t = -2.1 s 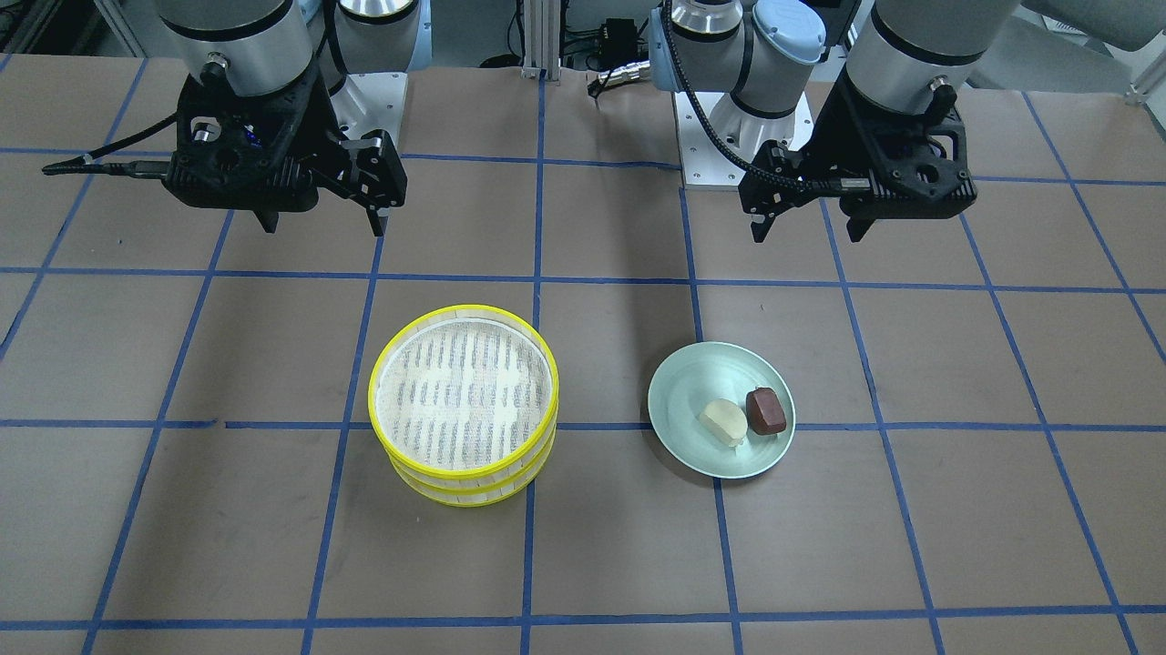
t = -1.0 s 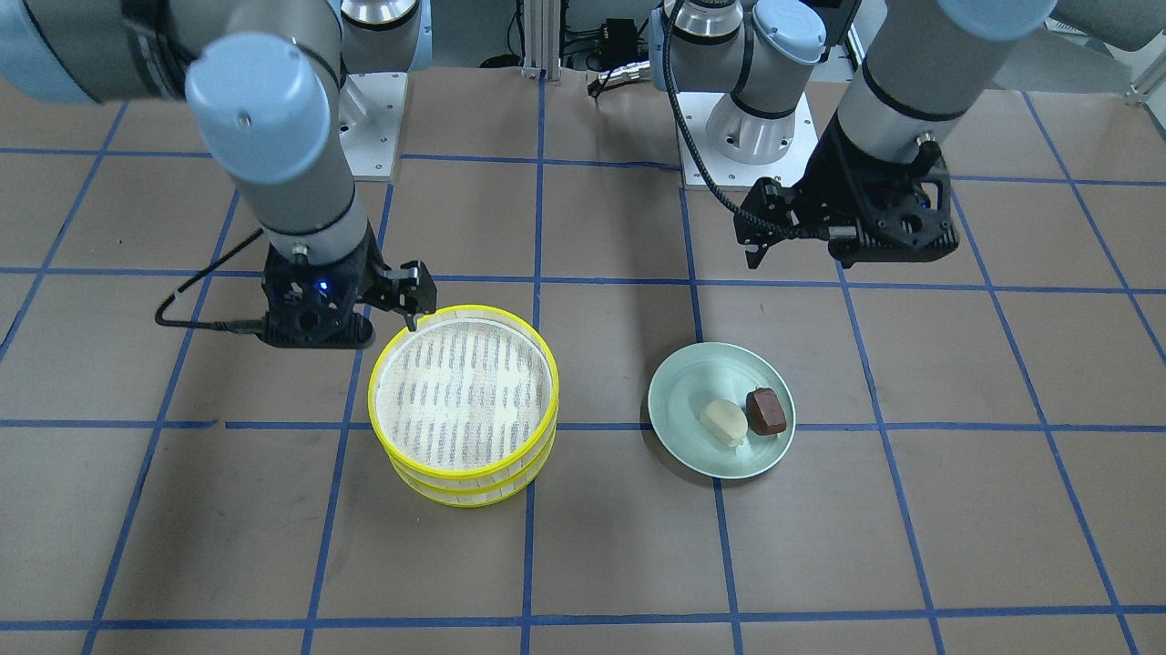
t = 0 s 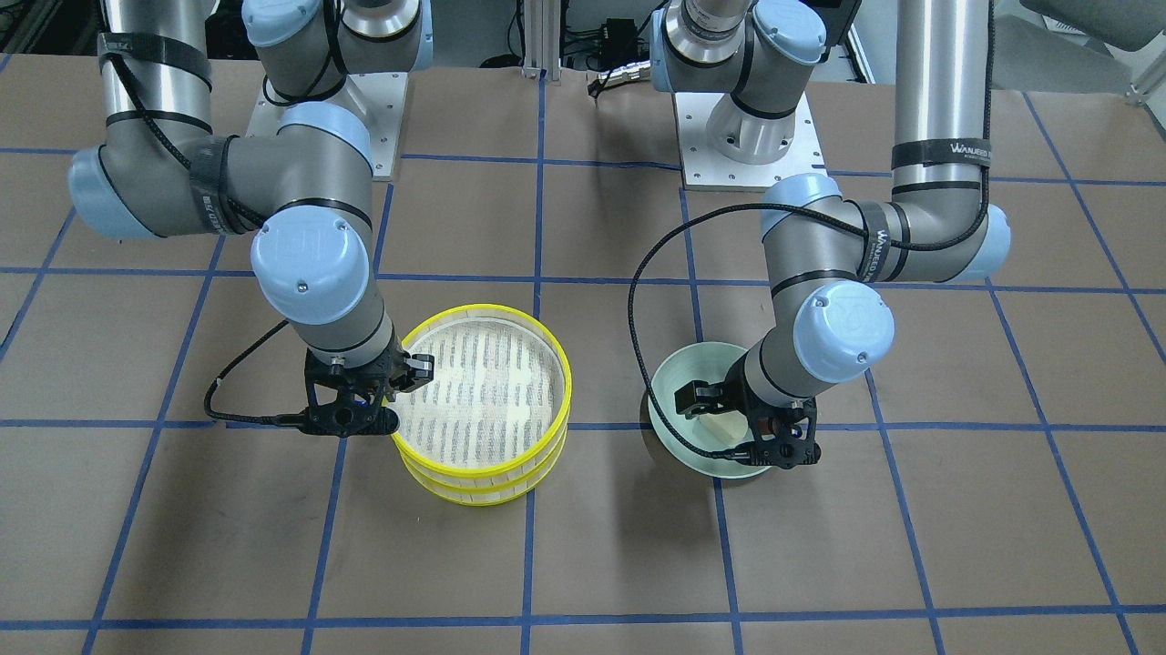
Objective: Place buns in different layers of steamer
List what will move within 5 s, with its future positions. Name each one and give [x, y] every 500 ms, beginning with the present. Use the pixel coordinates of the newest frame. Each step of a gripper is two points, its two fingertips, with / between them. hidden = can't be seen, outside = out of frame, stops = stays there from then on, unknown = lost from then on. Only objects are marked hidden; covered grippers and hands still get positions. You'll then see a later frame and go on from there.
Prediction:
yellow-rimmed steamer layer: [479, 395] [410, 396] [345, 394] [282, 389] [219, 385] [209, 383] [224, 382] [315, 385] [405, 387] [456, 392] [468, 396]
robot's left gripper: [754, 410]/[691, 412] [743, 420]/[686, 422] [715, 428]/[702, 428] [624, 411]/[615, 411] [523, 405]/[516, 406] [502, 408]/[490, 410] [527, 395]/[457, 405] [633, 419]/[557, 422] [783, 411]/[715, 414] [792, 394]/[730, 396] [780, 399]/[727, 400]
robot's right gripper: [394, 393]/[382, 393] [343, 390]/[336, 389] [220, 387]/[213, 386] [122, 385]/[115, 385] [113, 384]/[106, 384] [115, 383]/[108, 383] [118, 379]/[111, 379] [170, 380]/[162, 380] [304, 377]/[298, 376] [372, 379]/[366, 379] [386, 389]/[380, 389]

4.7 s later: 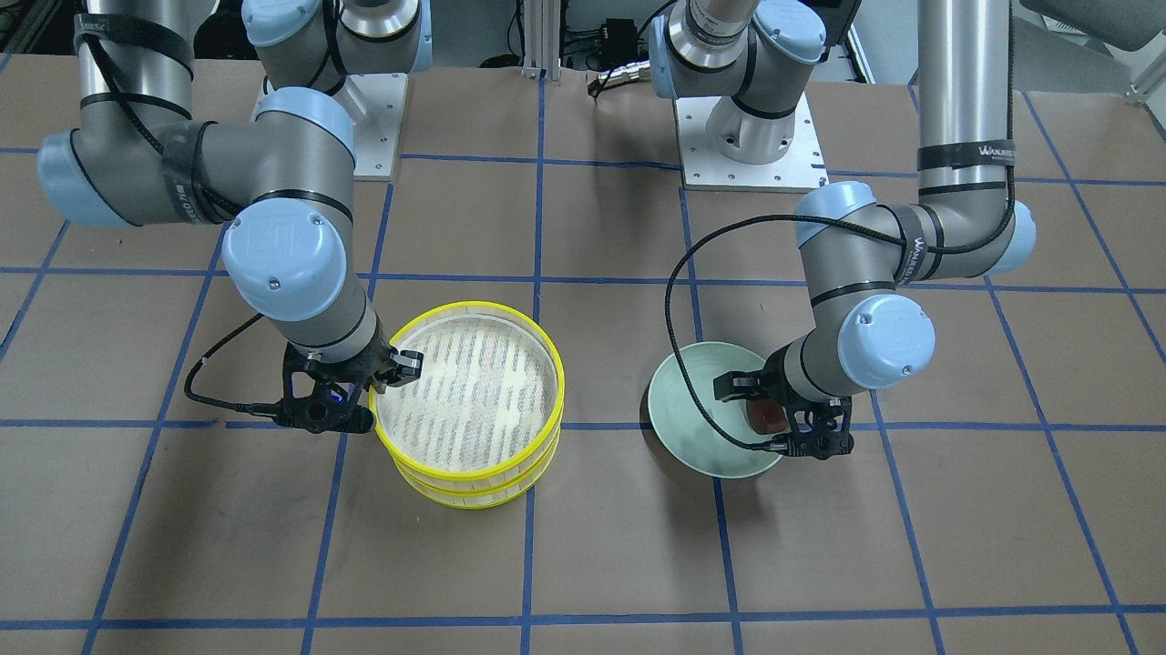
brown bun: [765, 411] [762, 417] [756, 421] [669, 399] [583, 378] [526, 375] [499, 387] stops
robot's left gripper: [786, 393]/[727, 396] [765, 403]/[737, 404] [761, 406]/[749, 406] [742, 386]/[733, 386] [607, 355]/[597, 356] [510, 361]/[500, 362] [500, 364]/[469, 370] [529, 356]/[455, 366] [642, 363]/[561, 364] [778, 319]/[690, 320] [858, 264]/[765, 270]
robot's right gripper: [381, 384]/[375, 383] [385, 390]/[379, 390] [397, 388]/[357, 385] [391, 328]/[305, 321] [371, 244]/[274, 237] stops

